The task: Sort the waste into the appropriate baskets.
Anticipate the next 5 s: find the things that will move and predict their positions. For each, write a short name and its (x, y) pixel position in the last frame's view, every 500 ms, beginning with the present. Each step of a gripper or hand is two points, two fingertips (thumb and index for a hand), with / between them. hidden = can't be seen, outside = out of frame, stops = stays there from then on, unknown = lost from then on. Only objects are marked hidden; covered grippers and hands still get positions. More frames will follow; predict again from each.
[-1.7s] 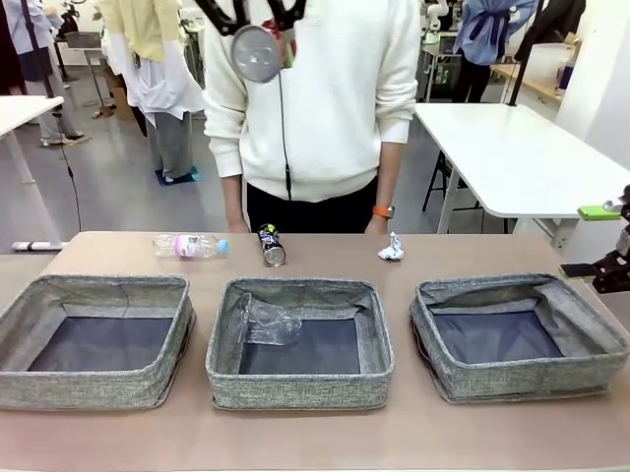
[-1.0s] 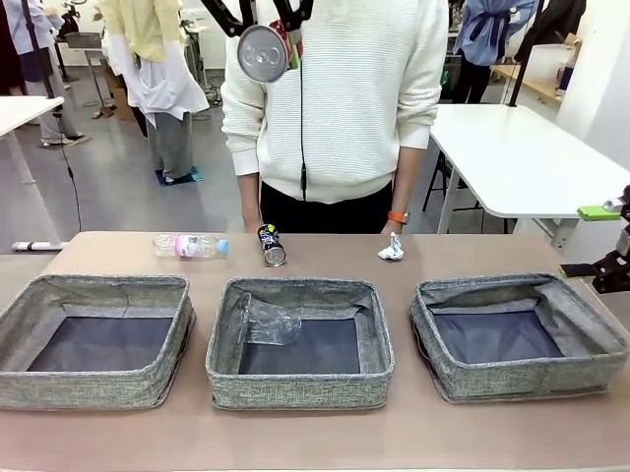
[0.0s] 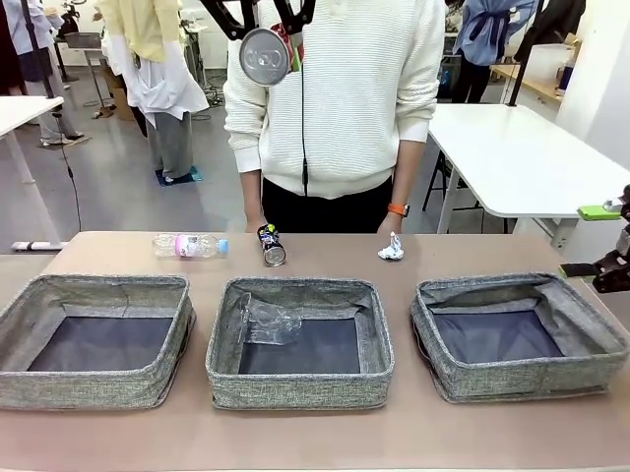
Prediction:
crushed red can: (271, 54) (271, 55) (277, 59) (292, 67) (308, 76) (454, 199) (524, 265) (524, 266) (526, 309) (523, 339) (523, 339)
hand on the left: (268, 235)/(261, 250) (267, 235)/(260, 250) (267, 235)/(260, 250) (267, 234)/(260, 250) (268, 234)/(261, 250) (268, 235)/(262, 250) (268, 235)/(261, 250) (267, 235)/(260, 250) (266, 236)/(258, 250) (261, 237)/(253, 251) (249, 240)/(242, 254)
hand on the right: (375, 238)/(377, 253) (379, 211)/(376, 228) (389, 198)/(391, 217) (408, 208)/(427, 229) (427, 217)/(463, 241) (432, 220)/(471, 244) (432, 220)/(470, 245) (431, 220)/(469, 244) (430, 219)/(469, 243) (411, 208)/(429, 226) (360, 222)/(363, 230)
robot's left gripper: (296, 70)/(272, 75) (296, 70)/(272, 75) (296, 70)/(272, 75) (296, 70)/(272, 75) (314, 78)/(291, 83) (503, 202)/(479, 208) (555, 272)/(531, 270) (552, 263)/(524, 260) (566, 255)/(518, 251) (573, 246)/(507, 242) (485, 199)/(427, 197)
robot's right gripper: (564, 270)/(579, 214) (564, 270)/(579, 214) (564, 270)/(579, 214) (564, 270)/(579, 214) (573, 270)/(589, 214) outside outside outside outside outside outside

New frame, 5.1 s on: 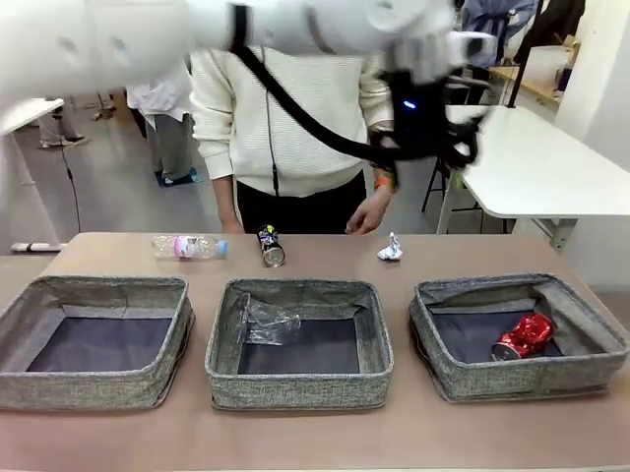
hand on the left: (246, 241)/(239, 255) (239, 242)/(232, 256) (240, 241)/(233, 255) (242, 240)/(235, 255) (251, 240)/(245, 255) (268, 234)/(262, 248) (283, 220)/(282, 230) (286, 204)/(273, 222) (289, 195)/(269, 218) stops
hand on the right: (348, 229)/(350, 235) (349, 242)/(354, 256) (351, 241)/(355, 255) (352, 240)/(357, 255) (360, 242)/(364, 256) (375, 241)/(379, 256) (372, 242)/(376, 257) stops
robot's left gripper: (453, 188)/(396, 187) (311, 189)/(259, 206) (205, 196)/(176, 234) (163, 187)/(158, 232) (176, 200)/(165, 242) (173, 199)/(162, 242) (173, 199)/(162, 242) (173, 199)/(162, 242) (173, 199)/(162, 242) (173, 199)/(162, 242) (203, 215)/(171, 238)
robot's right gripper: outside (529, 266)/(522, 215) (488, 253)/(485, 199) (491, 246)/(489, 191) stops

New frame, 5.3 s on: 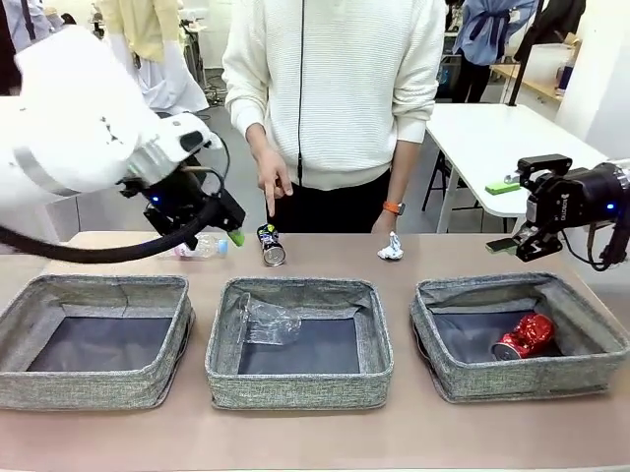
crushed black patterned can: (272, 246) (272, 246) (272, 246) (272, 246) (272, 246) (272, 246) (273, 246) (273, 247) (297, 242) (329, 212) (283, 189)
hand on the left: (291, 194)/(272, 216) (294, 195)/(274, 217) (293, 195)/(273, 217) (292, 195)/(273, 217) (292, 195)/(273, 217) (292, 195)/(273, 218) (293, 197)/(273, 219) (293, 198)/(274, 220) (291, 199)/(274, 221) (281, 212)/(270, 225) (252, 233)/(244, 242)
hand on the right: (370, 239)/(374, 254) (372, 241)/(376, 255) (371, 241)/(375, 256) (370, 241)/(374, 256) (370, 241)/(374, 256) (369, 241)/(373, 256) (369, 241)/(373, 256) (368, 241)/(372, 256) (366, 241)/(370, 256) (359, 242)/(363, 257) (349, 241)/(353, 255)
robot's left gripper: (239, 241)/(197, 244) (251, 240)/(208, 245) (267, 233)/(225, 244) (294, 236)/(256, 249) (293, 242)/(259, 254) (289, 243)/(256, 254) (284, 246)/(259, 254) (276, 248)/(264, 252) (283, 249)/(271, 253) (354, 220)/(340, 229) (291, 181)/(272, 193)

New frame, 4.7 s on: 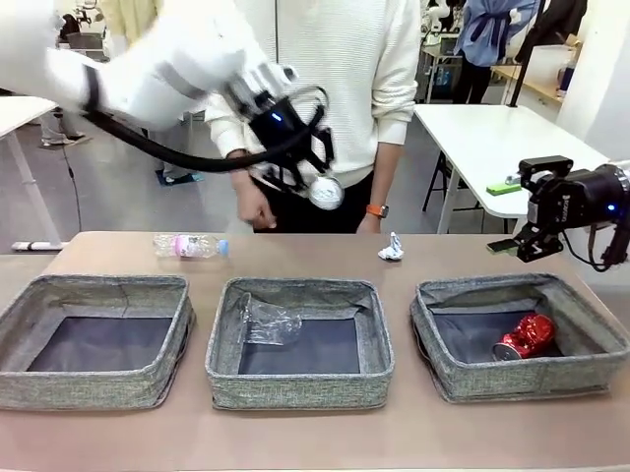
crushed black patterned can: (324, 189) (256, 190) (271, 106) (276, 33) (278, 31) (255, 80) (285, 57) (298, 61) (295, 65) stops
hand on the left: (274, 224)/(264, 227) (238, 239)/(230, 253) (239, 238)/(232, 253) (241, 239)/(234, 254) (246, 238)/(239, 253) (254, 238)/(246, 253) stops
hand on the right: (355, 242)/(359, 257) (345, 240)/(348, 255) (343, 239)/(346, 254) (346, 238)/(350, 253) (349, 240)/(353, 254) (357, 241)/(361, 256) (360, 241)/(364, 256) (360, 241)/(364, 256) (359, 240)/(363, 255) (359, 240)/(363, 255) (351, 233)/(356, 244)
robot's left gripper: (336, 194)/(321, 205) (274, 184)/(252, 198) (290, 113)/(269, 132) (294, 20)/(279, 47) (298, 22)/(283, 49) (270, 84)/(251, 99) (299, 67)/(277, 79) (313, 71)/(290, 81) (312, 75)/(287, 85) stops

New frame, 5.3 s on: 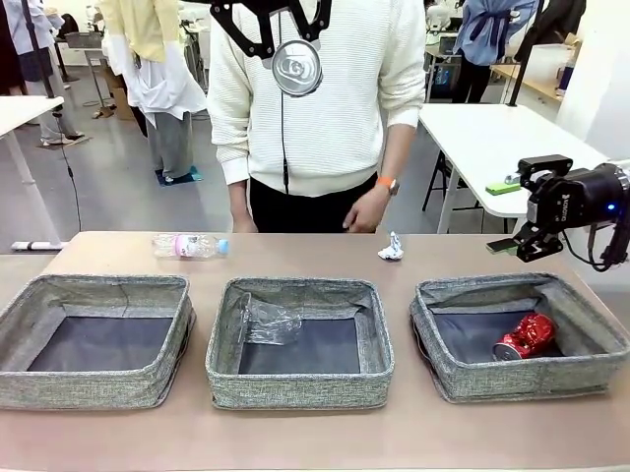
crushed black patterned can: (296, 68) (296, 68) (296, 68) (329, 105) (408, 193) (480, 273) (492, 260) (483, 314) (476, 347) stops
hand on the left: (259, 237)/(251, 252) (261, 237)/(253, 252) (261, 237)/(253, 252) (261, 237)/(253, 252) (262, 238)/(254, 253) (262, 238)/(254, 253) (261, 237)/(253, 252) (260, 237)/(252, 252) (256, 237)/(248, 252) (248, 237)/(240, 252) (241, 239)/(234, 254)
hand on the right: (345, 226)/(349, 233) (401, 204)/(421, 223) (413, 214)/(453, 238) (413, 215)/(454, 239) (414, 215)/(455, 239) (414, 215)/(455, 239) (415, 216)/(455, 239) (414, 216)/(451, 237) (379, 208)/(404, 224) (341, 213)/(349, 225) (358, 239)/(363, 254)
robot's left gripper: (315, 79)/(290, 88) (315, 79)/(290, 88) (315, 79)/(290, 88) (329, 88)/(304, 98) (425, 200)/(405, 212) (492, 264)/(474, 271) (520, 246)/(470, 262) (520, 245)/(473, 261) (504, 222)/(452, 242) (372, 170)/(326, 205) (217, 152)/(184, 197)
robot's right gripper: (490, 247)/(488, 192) (490, 247)/(488, 192) (490, 247)/(488, 193) (507, 251)/(504, 197) outside outside outside outside outside outside (540, 207)/(540, 148)

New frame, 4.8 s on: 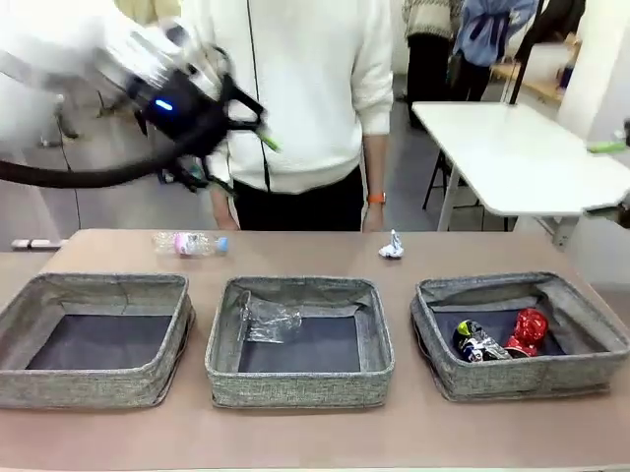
hand on the left: (241, 238)/(234, 253) (240, 240)/(233, 255) (243, 239)/(236, 253) (248, 238)/(241, 252) (252, 237)/(245, 252) (257, 237)/(249, 252) stops
hand on the right: (361, 237)/(366, 252) (353, 242)/(358, 257) (354, 241)/(359, 256) (357, 233)/(360, 246) (361, 223)/(360, 235) (364, 213)/(360, 223) (366, 200)/(381, 221) (366, 194)/(388, 220) stops
robot's left gripper: (280, 151)/(241, 194) (131, 147)/(119, 201) (51, 173)/(77, 229) (60, 158)/(83, 214) stops
robot's right gripper: (587, 214)/(587, 155) (503, 206)/(502, 149) (525, 200)/(528, 143) (516, 202)/(518, 145) (516, 202)/(518, 145) (516, 202)/(518, 145) (516, 202)/(518, 145) (516, 202)/(518, 145) (461, 204)/(444, 162) (410, 216)/(378, 196) (418, 235)/(384, 225)

